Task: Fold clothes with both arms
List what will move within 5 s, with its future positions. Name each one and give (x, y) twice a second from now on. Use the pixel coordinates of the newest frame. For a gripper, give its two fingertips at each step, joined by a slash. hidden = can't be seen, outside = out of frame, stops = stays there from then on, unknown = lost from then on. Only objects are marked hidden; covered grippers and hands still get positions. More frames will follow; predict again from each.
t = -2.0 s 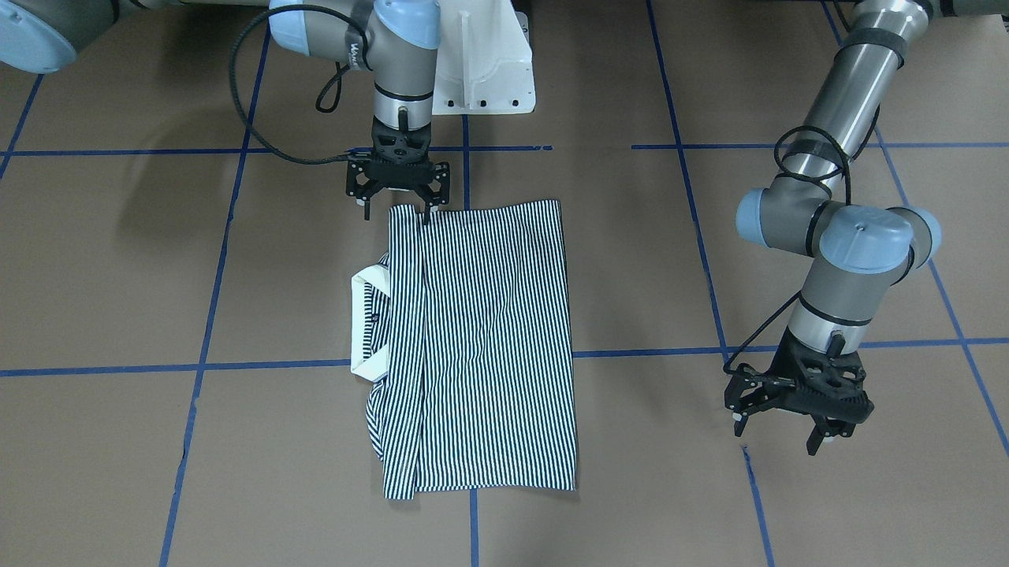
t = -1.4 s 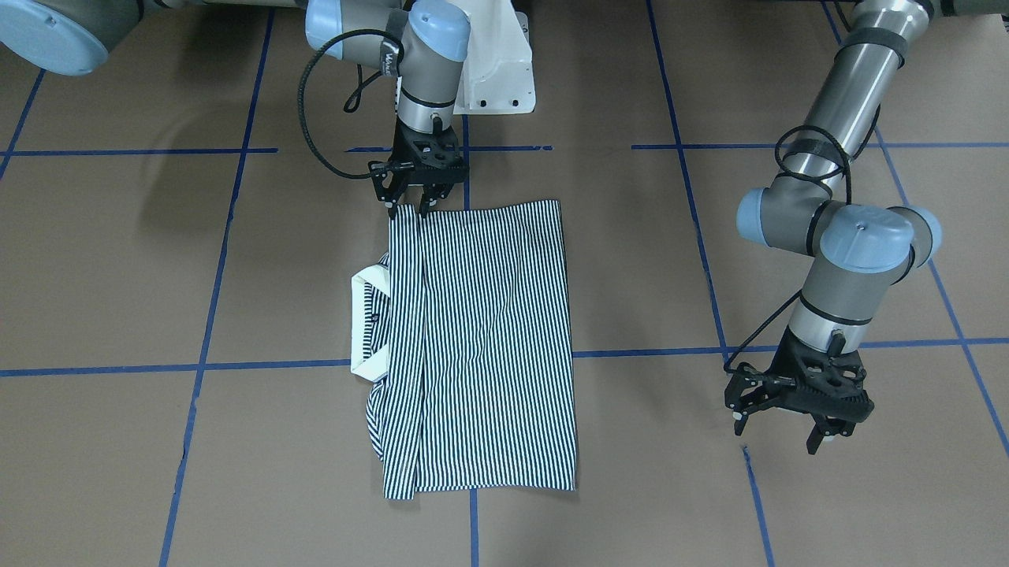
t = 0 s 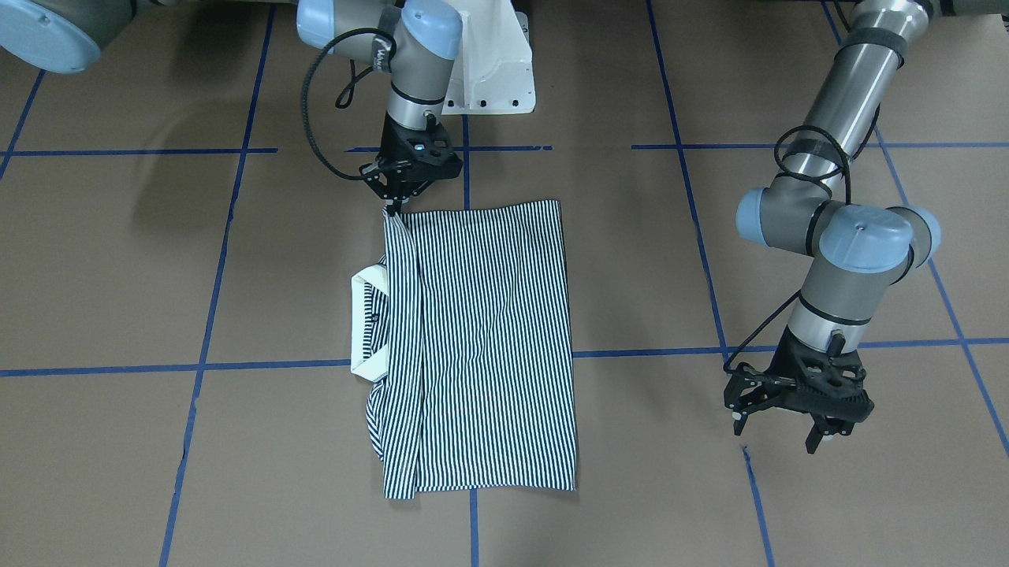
robot's left gripper: (805, 449)/(738, 432) (804, 448)/(738, 431) (803, 448)/(737, 431) (795, 444)/(730, 425) (794, 443)/(729, 424) (790, 442)/(726, 423) (784, 439)/(720, 421) (783, 438)/(719, 420) (782, 438)/(718, 419) (775, 435)/(712, 416) (771, 432)/(709, 413)
robot's right gripper: (393, 215)/(393, 215) (357, 203)/(355, 203) (374, 213)/(333, 214) (396, 263)/(341, 264) (391, 271)/(337, 273) (371, 279)/(316, 281) (325, 289)/(266, 292) (311, 289)/(251, 292) (384, 309)/(323, 310) (406, 340)/(347, 342) (375, 360)/(315, 364)

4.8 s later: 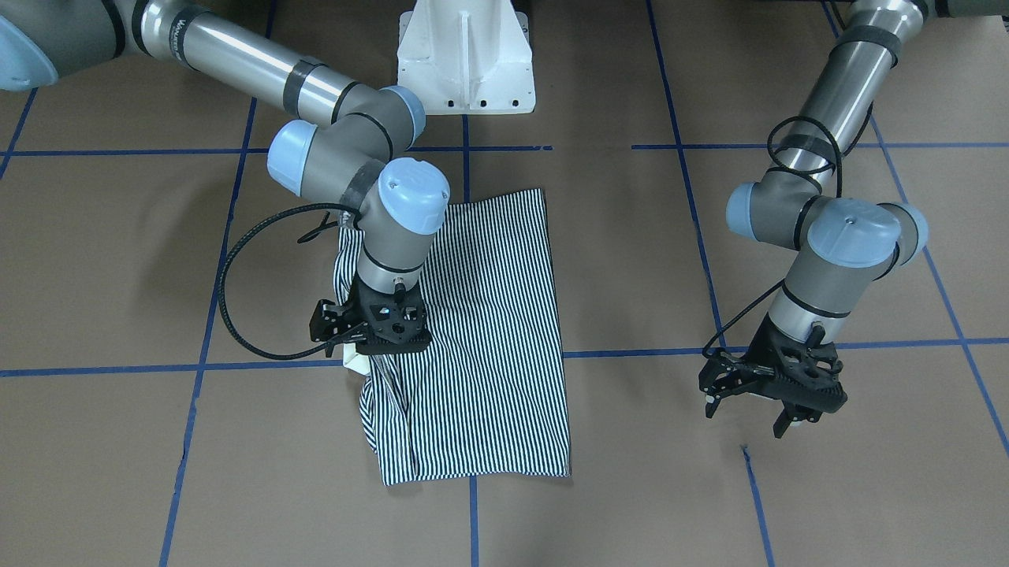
striped shirt with white collar: (457, 335) (457, 335) (457, 335) (457, 335) (457, 335) (450, 339) (441, 343) (412, 353) (387, 361) stops
robot's left gripper: (773, 433)/(710, 414) (771, 432)/(708, 413) (770, 432)/(707, 413) (767, 431)/(705, 411) (767, 431)/(704, 411) (762, 427)/(699, 406) (759, 426)/(697, 405) (759, 426)/(697, 405) (757, 423)/(694, 401) stops
robot's right gripper: (391, 351)/(332, 354) (347, 372)/(285, 378) (299, 386)/(233, 393) (390, 357)/(326, 358) (400, 351)/(340, 353) (388, 357)/(329, 361) (370, 364)/(310, 368) (298, 388)/(234, 394) (258, 399)/(188, 405) (230, 413)/(159, 421) (326, 417)/(258, 422)

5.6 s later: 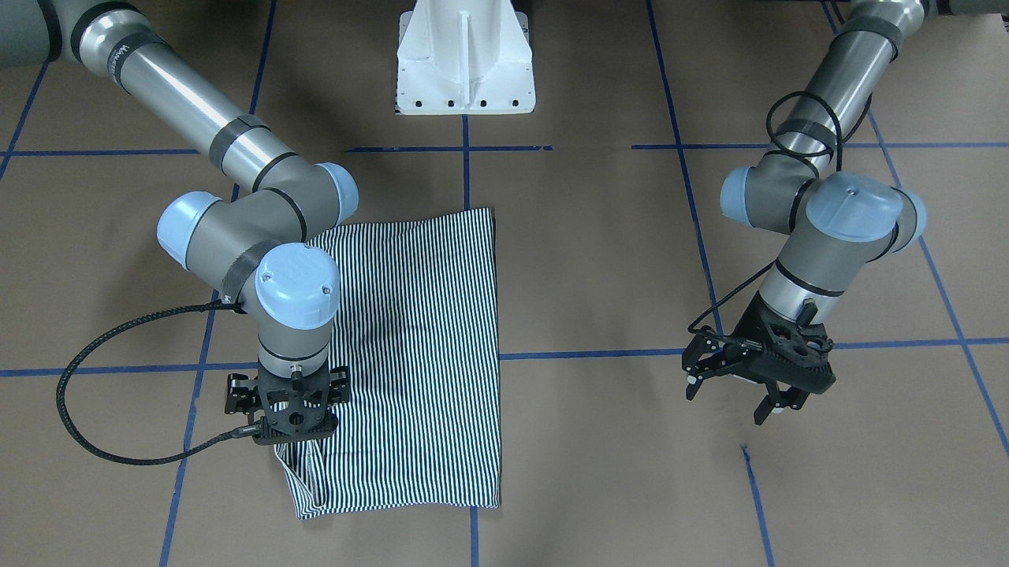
robot's left gripper: (753, 420)/(690, 397) (752, 419)/(690, 396) (746, 416)/(684, 393) (649, 334)/(592, 317) (548, 235)/(499, 224) (518, 211)/(479, 207) (499, 216)/(472, 217) (492, 221)/(468, 222) (494, 224)/(470, 225) stops
robot's right gripper: (321, 414)/(255, 421) (267, 428)/(198, 439) (192, 445)/(114, 459) (219, 383)/(146, 396) (237, 262)/(177, 265) (286, 234)/(242, 231) (297, 231)/(257, 228) stops

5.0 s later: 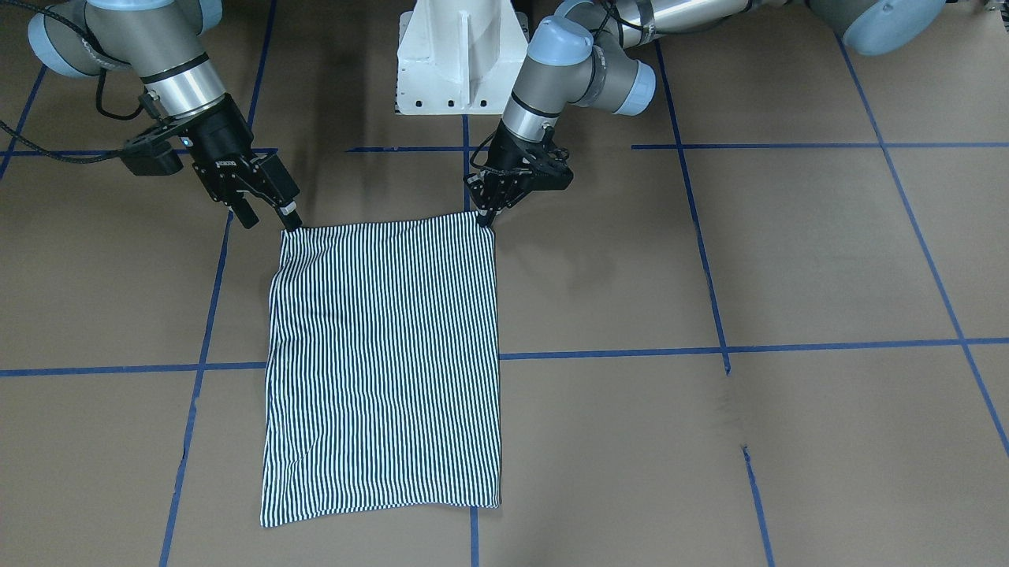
striped shirt with white collar: (383, 364) (383, 364) (383, 364) (383, 364) (383, 364) (383, 364) (383, 364) (383, 364) (384, 362) (393, 349) (401, 337)
robot's right gripper: (296, 231)/(256, 229) (305, 232)/(267, 228) (340, 252)/(304, 239) (340, 265)/(306, 250) (342, 258)/(310, 244) (342, 256)/(312, 243) (339, 259)/(314, 248) (336, 258)/(319, 251) (335, 257)/(323, 251) (336, 254)/(334, 253) (348, 248)/(347, 248)

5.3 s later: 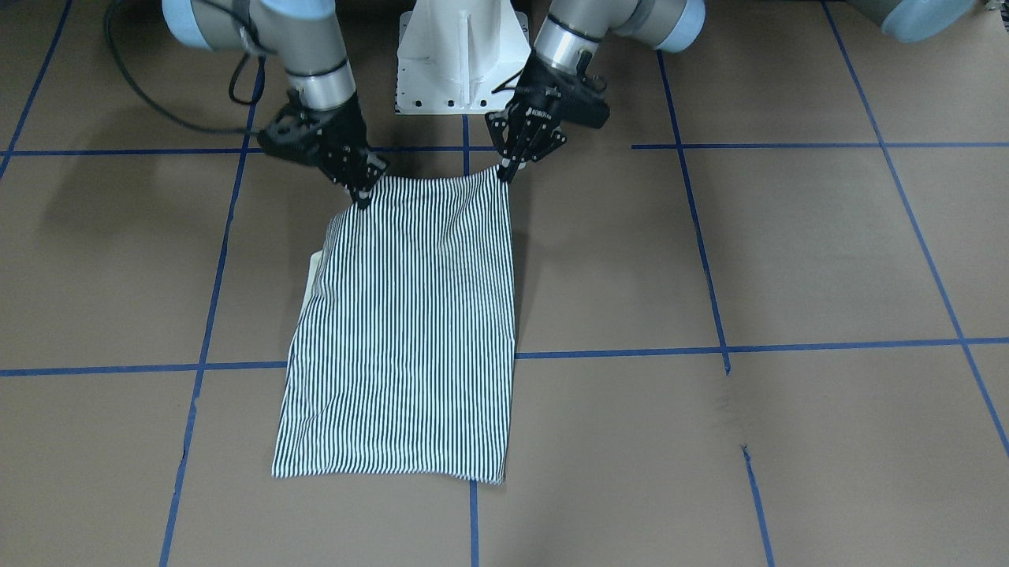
striped shirt with white collar: (407, 329) (410, 307) (414, 285) (414, 278) (408, 287) (405, 293) stops
robot's left gripper: (503, 183)/(502, 182) (518, 110)/(517, 110) (505, 178)/(504, 178) (490, 269)/(489, 269) (488, 301)/(487, 301) (496, 311)/(494, 311) (504, 321)/(503, 321) (541, 324)/(507, 322) (597, 316)/(538, 305) (604, 317)/(546, 306) (605, 316)/(547, 306)
robot's right gripper: (365, 209)/(363, 208) (368, 113)/(366, 112) (364, 162)/(362, 161) (359, 245)/(357, 245) (359, 303)/(358, 303) (349, 322)/(348, 322) (345, 325)/(343, 325) (359, 329)/(327, 320) (401, 304)/(344, 297) (409, 283)/(352, 282) (405, 279)/(349, 279)

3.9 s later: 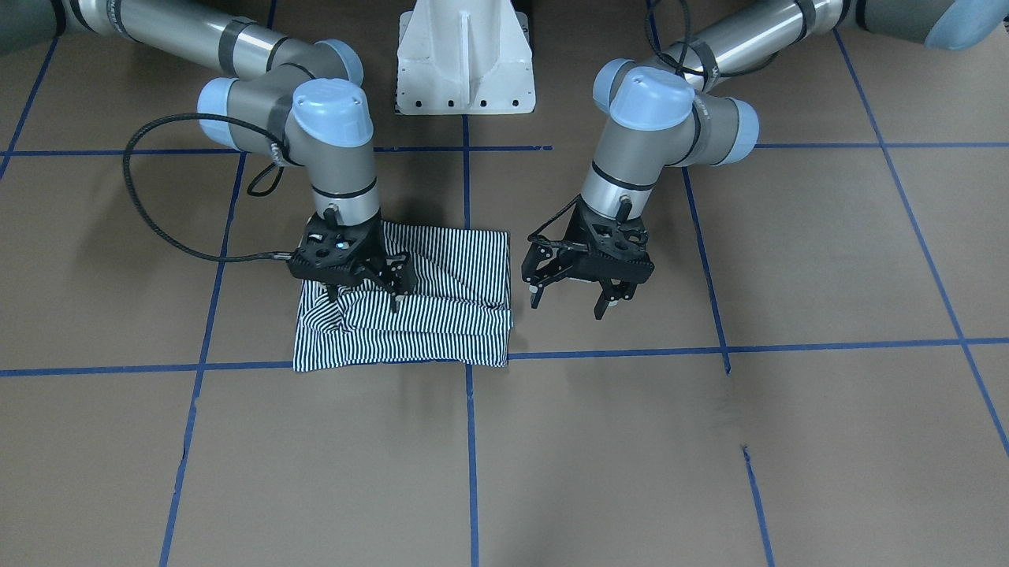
striped shirt with white collar: (405, 296) (405, 296) (405, 296) (401, 301) (381, 325) stops
robot's left gripper: (594, 317)/(535, 306) (604, 317)/(545, 306) (605, 316)/(547, 306) (604, 315)/(545, 305) (604, 315)/(545, 304) (606, 315)/(548, 305) (577, 316)/(519, 310) (512, 326)/(456, 328) (485, 333)/(430, 338) (511, 368)/(455, 377) (548, 412)/(488, 425)
robot's right gripper: (395, 311)/(338, 302) (409, 285)/(352, 284) (406, 277)/(350, 278) (392, 305)/(335, 303) (330, 384)/(266, 381) (279, 430)/(208, 431) (304, 422)/(233, 429) (299, 412)/(228, 420) (288, 410)/(216, 417) stops

